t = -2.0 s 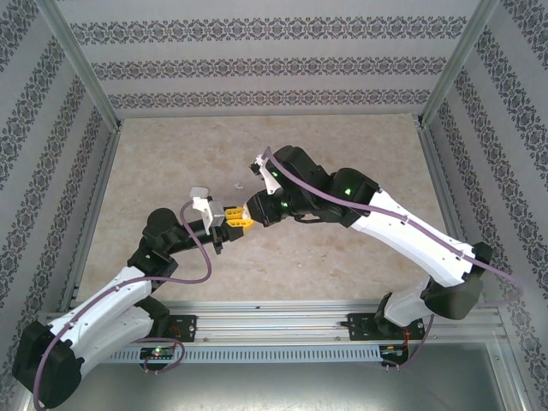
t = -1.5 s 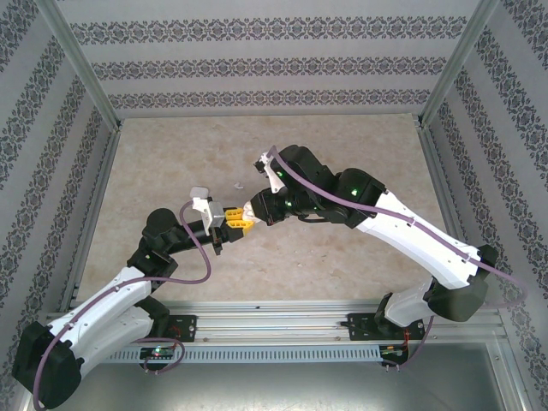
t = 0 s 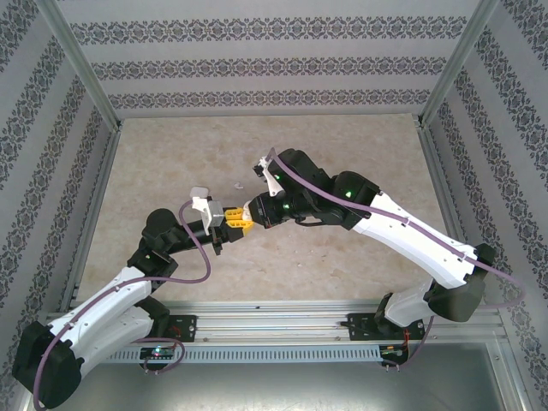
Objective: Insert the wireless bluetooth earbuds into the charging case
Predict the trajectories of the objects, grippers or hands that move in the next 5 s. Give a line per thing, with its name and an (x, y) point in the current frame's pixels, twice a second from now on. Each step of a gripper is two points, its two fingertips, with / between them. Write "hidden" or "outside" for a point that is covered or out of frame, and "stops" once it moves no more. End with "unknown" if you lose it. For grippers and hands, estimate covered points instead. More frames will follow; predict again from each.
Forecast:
robot's right gripper: (252, 212)/(255, 211) (251, 211)/(264, 208) (251, 210)/(264, 208) (254, 210)/(262, 208) (256, 210)/(261, 209) (257, 211)/(271, 211) (284, 199)/(299, 200) (327, 210)/(340, 217) (341, 217)/(352, 226) (338, 216)/(347, 223) (338, 208)/(346, 213)

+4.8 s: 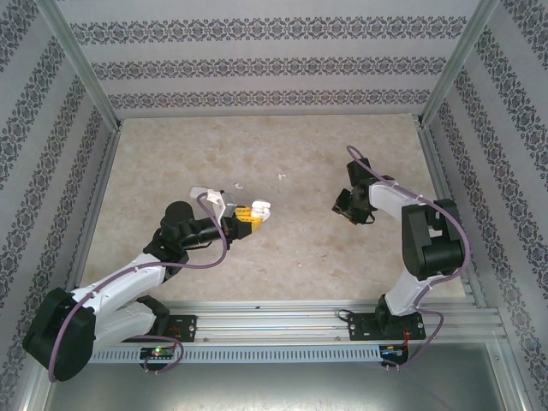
round white charging case: (260, 211) (260, 211) (260, 211) (260, 211) (260, 210) (259, 210) (259, 209) (259, 207) (259, 204) (257, 200) (256, 198)
white earbud: (259, 214) (259, 214) (259, 214) (259, 214) (259, 214) (259, 213) (259, 213) (259, 209) (258, 206) (255, 203) hidden
white earbud: hidden (342, 211) (342, 211) (342, 211) (342, 211) (340, 208) (329, 199) hidden hidden hidden hidden
robot's left gripper: (259, 216)/(259, 217) (259, 216)/(259, 217) (259, 216)/(259, 217) (258, 216)/(259, 217) (258, 216)/(259, 217) (258, 216)/(258, 216) (257, 216)/(257, 216) (258, 213)/(258, 213) (258, 210)/(258, 211) (257, 207)/(257, 208) (256, 203)/(256, 204)
robot's right gripper: (338, 212)/(346, 217) (337, 206)/(345, 210) (339, 209)/(346, 212) (341, 209)/(348, 211) (341, 206)/(347, 208) (340, 206)/(344, 207) (323, 190)/(326, 190) (294, 178)/(298, 177) (266, 179)/(270, 177) (258, 184)/(262, 182) (255, 187)/(258, 185)

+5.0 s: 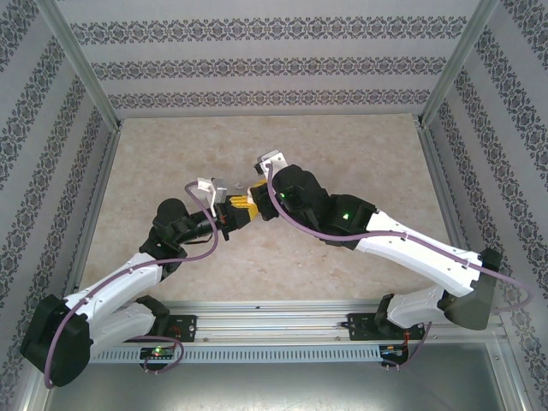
robot's right gripper: (255, 187)/(258, 185) (254, 188)/(257, 186) (253, 190)/(257, 188) (255, 196)/(260, 193) (250, 201)/(262, 195) (264, 189)/(276, 186) (267, 194)/(274, 193) (260, 198)/(266, 197) (257, 200)/(263, 199) (260, 197)/(268, 196) (258, 196)/(268, 195)

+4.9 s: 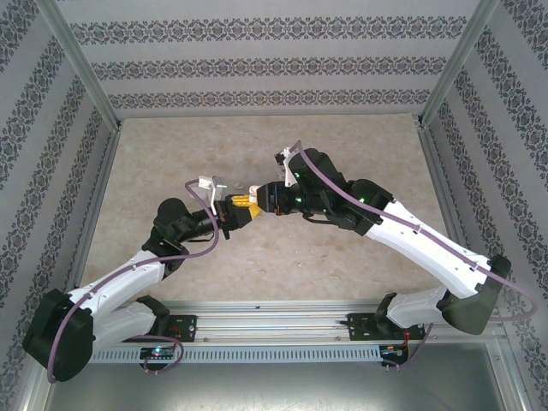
round white charging case: (258, 196) (258, 196) (258, 196) (258, 196) (259, 197) (261, 201) (262, 203) (263, 203) (265, 202) (268, 200) (295, 212)
robot's left gripper: (258, 203)/(259, 203) (258, 203)/(259, 203) (258, 203)/(259, 203) (258, 203)/(259, 203) (258, 203)/(259, 203) (258, 203)/(258, 204) (261, 212)/(261, 212) (264, 211)/(264, 211) (260, 203)/(260, 204) (264, 200)/(265, 200) (291, 215)/(292, 215)
robot's right gripper: (259, 196)/(269, 195) (257, 197)/(266, 196) (256, 197)/(264, 197) (252, 198)/(261, 197) (250, 197)/(258, 196) (255, 189)/(265, 189) (271, 181)/(281, 183) (263, 189)/(269, 191) (282, 194)/(287, 195) (308, 210)/(317, 212) (324, 228)/(334, 231)

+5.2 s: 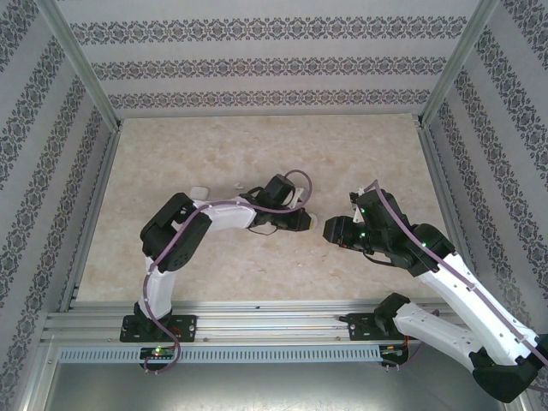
rectangular white charging case: (200, 193) hidden hidden (200, 193) (200, 193) hidden hidden hidden (247, 218) (254, 221) (258, 227)
robot's left gripper: (307, 225)/(308, 225) (302, 232)/(310, 233) (255, 189)/(269, 192) (192, 181)/(209, 182) (190, 188)/(209, 191) (191, 194)/(208, 197) (194, 197)/(207, 200) (212, 205)/(222, 211) (242, 213)/(249, 223) (249, 214)/(255, 225) (249, 215)/(255, 227)
robot's right gripper: (326, 229)/(336, 232) (326, 231)/(337, 234) (321, 228)/(333, 231) (292, 217)/(306, 219) (287, 217)/(300, 219) (285, 216)/(299, 218) (284, 214)/(298, 217) (282, 211)/(294, 215) (263, 210)/(274, 216) (251, 212)/(262, 218) (247, 212)/(253, 215)

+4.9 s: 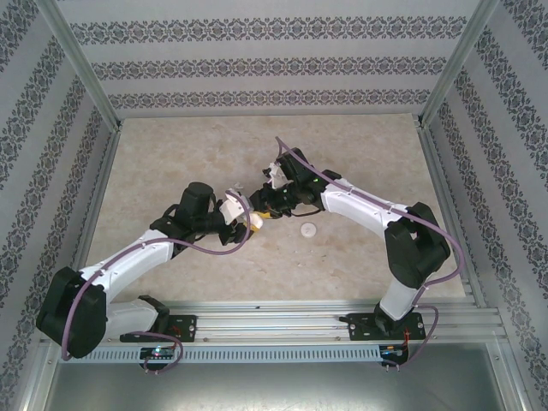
rectangular white charging case: (255, 222) (267, 246) (270, 259) (270, 259) (270, 259) hidden hidden hidden hidden hidden hidden
robot's left gripper: (249, 215)/(255, 226) (249, 216)/(254, 228) (247, 214)/(254, 227) (245, 235)/(258, 244) (252, 259)/(272, 268) (241, 245)/(262, 251) (210, 244)/(230, 241) (209, 245)/(228, 240) (206, 243)/(225, 239) (206, 232)/(225, 234) (218, 220)/(229, 242)
robot's right gripper: (248, 211)/(253, 214) (246, 217)/(252, 220) (259, 216)/(269, 219) (289, 243)/(303, 248) (305, 244)/(319, 251) (299, 252)/(316, 250) (269, 264)/(283, 247) (268, 264)/(280, 247) (268, 265)/(278, 249) (270, 265)/(277, 255) (274, 258)/(281, 251)

